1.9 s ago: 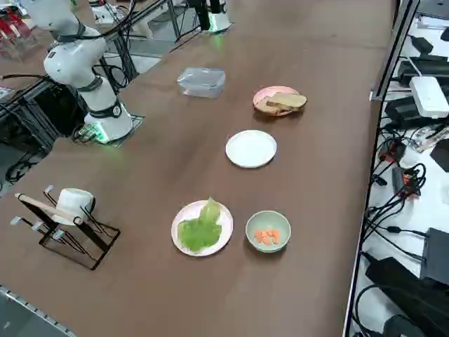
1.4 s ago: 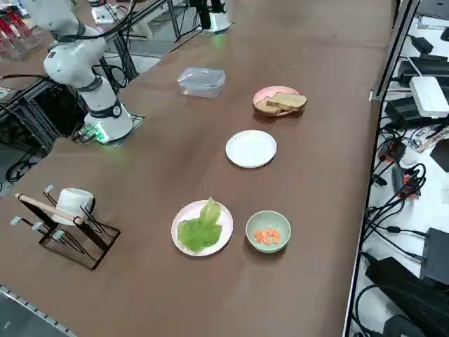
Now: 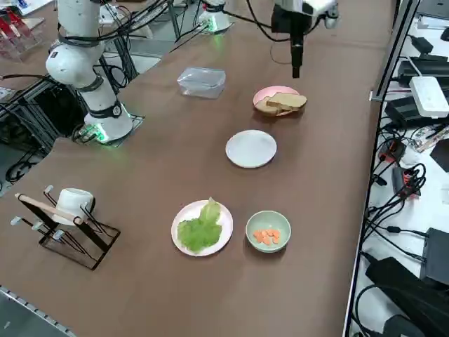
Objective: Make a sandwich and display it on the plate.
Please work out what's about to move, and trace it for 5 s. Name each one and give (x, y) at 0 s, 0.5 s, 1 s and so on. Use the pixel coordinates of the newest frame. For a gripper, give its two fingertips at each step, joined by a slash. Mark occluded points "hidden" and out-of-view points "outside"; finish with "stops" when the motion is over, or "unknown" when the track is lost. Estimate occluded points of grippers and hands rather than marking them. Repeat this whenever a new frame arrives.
gripper: (295, 76)/(295, 58) (306, 77)/(301, 57) (308, 81)/(299, 62) (309, 90)/(298, 71) (311, 97)/(301, 79) (311, 104)/(302, 87) (310, 108)/(301, 91) (308, 112)/(300, 95) (306, 113)/(299, 96) (303, 113)/(296, 98) (301, 112)/(295, 101)

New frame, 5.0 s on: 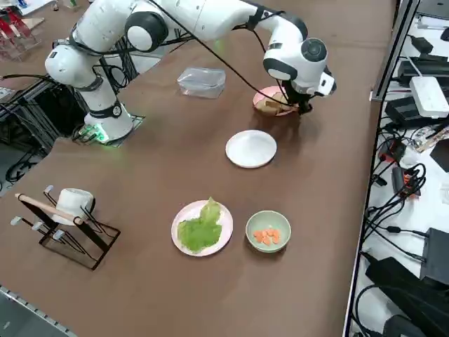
bread slice: (287, 100) (288, 95) (289, 85) (289, 64) (274, 80) (264, 99) (254, 118) (254, 125) (256, 129) (256, 133) (255, 135)
gripper: (301, 112)/(295, 101) (297, 105)/(296, 103) (298, 93)/(297, 91) (301, 71)/(300, 68) (289, 84)/(289, 81) (275, 105)/(276, 102) (253, 123)/(254, 122) (251, 125)/(253, 124) (254, 129)/(255, 127) (253, 135)/(255, 133) (252, 138)/(254, 137)

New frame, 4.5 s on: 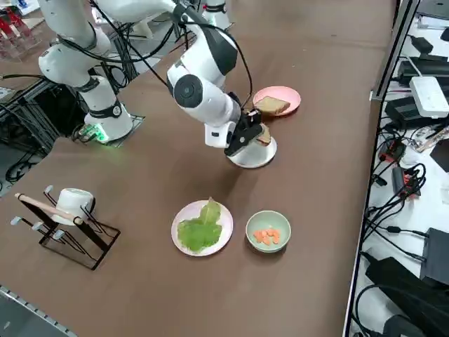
bread slice: (256, 133) (255, 135) (254, 137) (254, 138) (253, 140) (252, 145) (251, 149) (251, 149) (251, 149) hidden hidden
gripper: (253, 135)/(255, 133) (252, 138)/(254, 137) (252, 140)/(254, 139) (251, 141)/(253, 140) (250, 143)/(253, 142) (244, 150)/(257, 140) (242, 151)/(262, 135) (238, 160)/(258, 140) (233, 173)/(251, 150) (247, 192)/(254, 166) (270, 211)/(265, 186)

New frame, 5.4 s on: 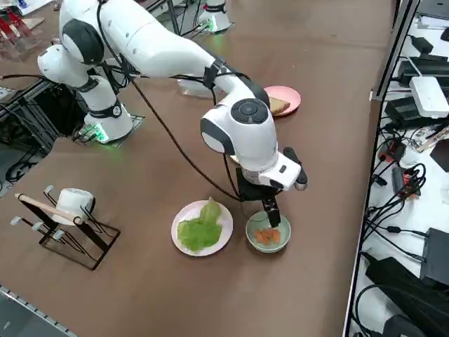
green bowl: (268, 232) (273, 233) (274, 218) (272, 187) (268, 161) (263, 147) (259, 133) (255, 127) stops
orange food pieces: (267, 237) (270, 238) (272, 224) (271, 195) (269, 170) (263, 156) (257, 142) hidden hidden hidden hidden
gripper: (274, 225)/(266, 201) (272, 226)/(267, 212) (271, 217)/(270, 216) (266, 183)/(266, 182) (270, 141)/(271, 140) (268, 125)/(268, 124) (264, 114)/(265, 113) (261, 107)/(262, 106) (258, 108)/(258, 107) (258, 113)/(258, 112) (260, 113)/(260, 112)

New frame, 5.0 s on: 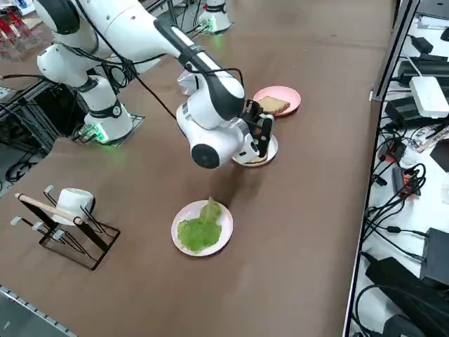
green bowl: (254, 128) (253, 128) (253, 128) (253, 128) (255, 126) (253, 124) (251, 122) (250, 120) (247, 118) (249, 127) (255, 147)
orange food pieces: hidden hidden hidden (260, 140) (260, 143) (259, 146) (258, 148) (257, 151) (256, 151) (256, 151) hidden
gripper: (260, 113)/(260, 112) (258, 115)/(259, 113) (256, 114)/(256, 113) (256, 114)/(256, 113) (256, 112)/(255, 111) (255, 112)/(255, 111) (253, 108)/(253, 107) (249, 107)/(249, 106) (247, 104)/(246, 103) (248, 104)/(247, 103) (249, 120)/(249, 119)

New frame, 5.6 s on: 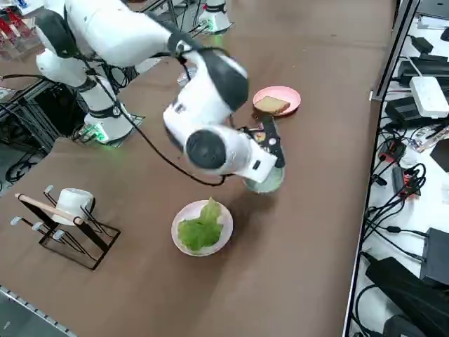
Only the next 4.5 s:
green bowl: (263, 173) (269, 202) (269, 219) (265, 232) (262, 244) stops
gripper: (258, 153)/(258, 152) (264, 188)/(263, 187) (258, 221)/(257, 220) (258, 229)/(258, 228) (259, 231)/(259, 230) (261, 231)/(261, 228) (268, 233)/(264, 215) (255, 213)/(251, 187) (217, 219)/(219, 193) (197, 232)/(200, 207)

